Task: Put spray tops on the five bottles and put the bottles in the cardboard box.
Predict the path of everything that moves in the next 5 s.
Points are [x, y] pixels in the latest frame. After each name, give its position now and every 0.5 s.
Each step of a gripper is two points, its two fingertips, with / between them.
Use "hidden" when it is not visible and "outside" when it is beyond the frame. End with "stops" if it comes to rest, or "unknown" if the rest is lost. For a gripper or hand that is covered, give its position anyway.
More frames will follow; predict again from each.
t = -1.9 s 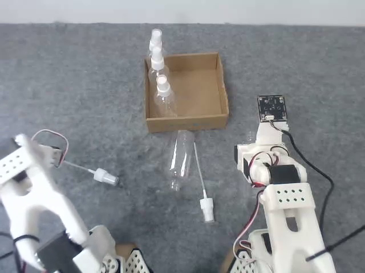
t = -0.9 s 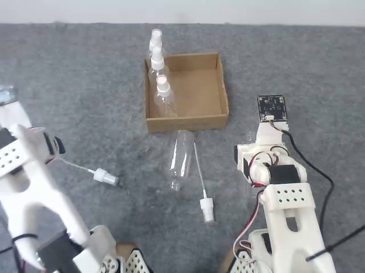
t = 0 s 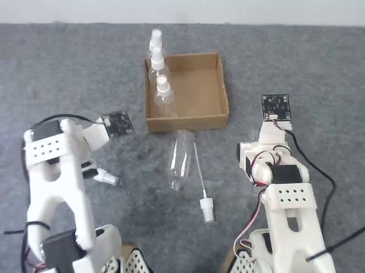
white spray top with tube: [98, 174] [98, 174] [98, 173] [100, 171] [101, 173] [99, 176] [99, 176] [96, 167] [91, 152] hidden hidden
left gripper: [86, 164]/[91, 176] [102, 167]/[105, 182] [107, 167]/[109, 184] [112, 161]/[116, 176] [114, 160]/[118, 174] [111, 166]/[115, 178] [112, 169]/[114, 177] [108, 161]/[111, 169] [100, 147]/[105, 154] [94, 139]/[99, 146] [86, 128]/[93, 133]

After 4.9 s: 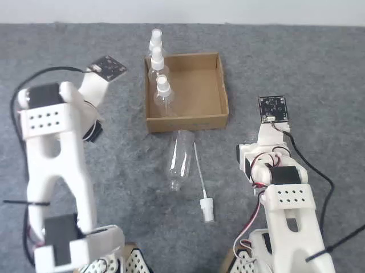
white spray top with tube: hidden hidden hidden hidden hidden [116, 106] [115, 107] [116, 108] [120, 108] [124, 109] [135, 113]
clear plastic bottle: [256, 160] [256, 160] [257, 160] [245, 153] [233, 146] [221, 138] [210, 143] [200, 148] [193, 153] [186, 158] [183, 160]
left gripper: [88, 131]/[95, 136] [77, 117]/[86, 120] [66, 105]/[76, 106] [75, 91]/[86, 90] [84, 77]/[95, 75] [93, 63]/[104, 60] [87, 62]/[98, 59] [86, 62]/[96, 58] [92, 63]/[102, 59] [99, 63]/[109, 60] [113, 66]/[123, 63]
right gripper: [246, 155]/[266, 154] [246, 155]/[266, 154] [246, 154]/[267, 152] [231, 147]/[254, 142] [216, 140]/[240, 131] [201, 133]/[227, 120] [191, 139]/[215, 125] [181, 145]/[204, 130] [175, 152]/[195, 135] [168, 159]/[187, 140] [165, 162]/[183, 142]

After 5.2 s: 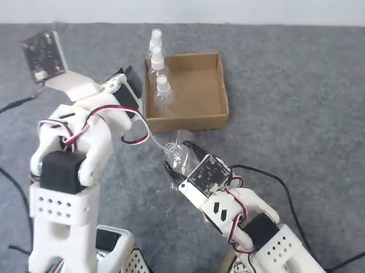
white spray top with tube: [141, 115] [149, 121] [159, 127] [169, 134] [177, 140] [180, 143] [180, 142] [180, 140] [180, 139] [181, 141] [182, 145]
clear plastic bottle: [183, 160] [183, 160] [182, 160] [184, 159] [187, 158] [188, 158] [189, 157] [191, 157] [193, 156] [192, 156] [190, 157]
left gripper: [121, 68]/[131, 65] [133, 80]/[143, 78] [148, 91]/[157, 90] [163, 101]/[173, 101] [172, 112]/[182, 113] [176, 117]/[186, 118] [174, 119]/[188, 120] [170, 121]/[190, 123] [167, 123]/[193, 125] [160, 119]/[187, 119] [152, 113]/[178, 111]
right gripper: [165, 162]/[183, 142] [164, 162]/[183, 143] [164, 162]/[182, 143] [166, 160]/[184, 141] [168, 159]/[188, 141] [168, 160]/[189, 142] [170, 161]/[190, 142] [172, 161]/[192, 141] [174, 161]/[194, 140] [175, 158]/[194, 139] [173, 155]/[193, 138]

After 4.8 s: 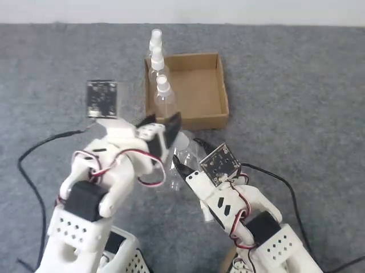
white spray top with tube: [182, 144] [180, 145] [178, 145] [176, 146] [176, 146] [182, 148] [187, 152] [194, 158] [203, 155] stops
clear plastic bottle: [190, 157] [189, 158] [188, 158] [187, 159] [188, 159] [192, 158] [193, 157] [194, 156] [202, 154] stops
left gripper: [155, 114]/[180, 112] [149, 112]/[174, 109] [144, 109]/[167, 106] [138, 107]/[161, 103] [160, 111]/[182, 111] [173, 117]/[195, 121] [175, 120]/[198, 126] [156, 118]/[178, 121] [110, 112]/[132, 107] [99, 122]/[119, 116] [97, 122]/[105, 120]
right gripper: [174, 155]/[194, 138] [173, 156]/[193, 139] [171, 156]/[191, 139] [170, 157]/[190, 139] [172, 159]/[191, 142] [176, 160]/[195, 141] [178, 160]/[198, 140] [179, 157]/[199, 140] [187, 153]/[208, 138] [189, 154]/[210, 140] [190, 155]/[210, 141]

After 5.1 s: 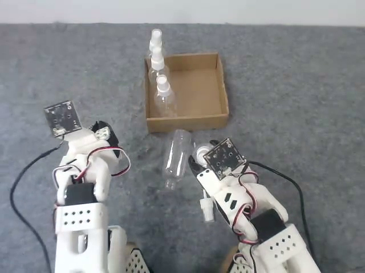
white spray top with tube: [205, 156] [204, 137] [202, 119] [201, 100] [202, 82] [203, 64] [203, 50] [201, 53] [200, 56] [201, 56] [204, 56]
clear plastic bottle: [204, 155] [204, 139] [204, 123] [204, 106] [204, 92] [204, 78] [204, 67] [202, 69] [201, 72] [203, 73] [205, 72]
left gripper: [96, 122]/[102, 121] [91, 123]/[96, 122] [85, 124]/[90, 123] [80, 125]/[85, 124] stops
right gripper: [190, 155]/[210, 141] [189, 136]/[211, 123] [188, 117]/[212, 105] [186, 98]/[212, 88] [189, 88]/[213, 79] [192, 78]/[214, 71] [194, 70]/[214, 65] [193, 72]/[213, 68] [192, 74]/[212, 70] [192, 75]/[215, 69] [192, 76]/[219, 69]

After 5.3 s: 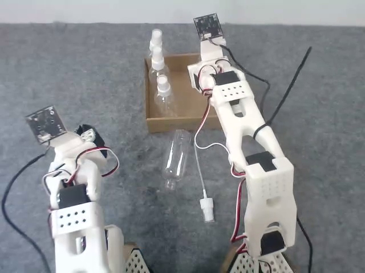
clear plastic bottle: [177, 158] [177, 158] [177, 158] [177, 158] [177, 158] [177, 158] [177, 158] [177, 158] [178, 161] [181, 166] [184, 171]
right gripper: [192, 78]/[220, 71] [192, 75]/[221, 69] [193, 76]/[223, 70] [192, 83]/[222, 75] [180, 111]/[208, 100] [170, 127]/[196, 115] [164, 148]/[188, 135] [165, 155]/[190, 142] [167, 160]/[190, 147] [170, 162]/[190, 151] [170, 165]/[190, 154]

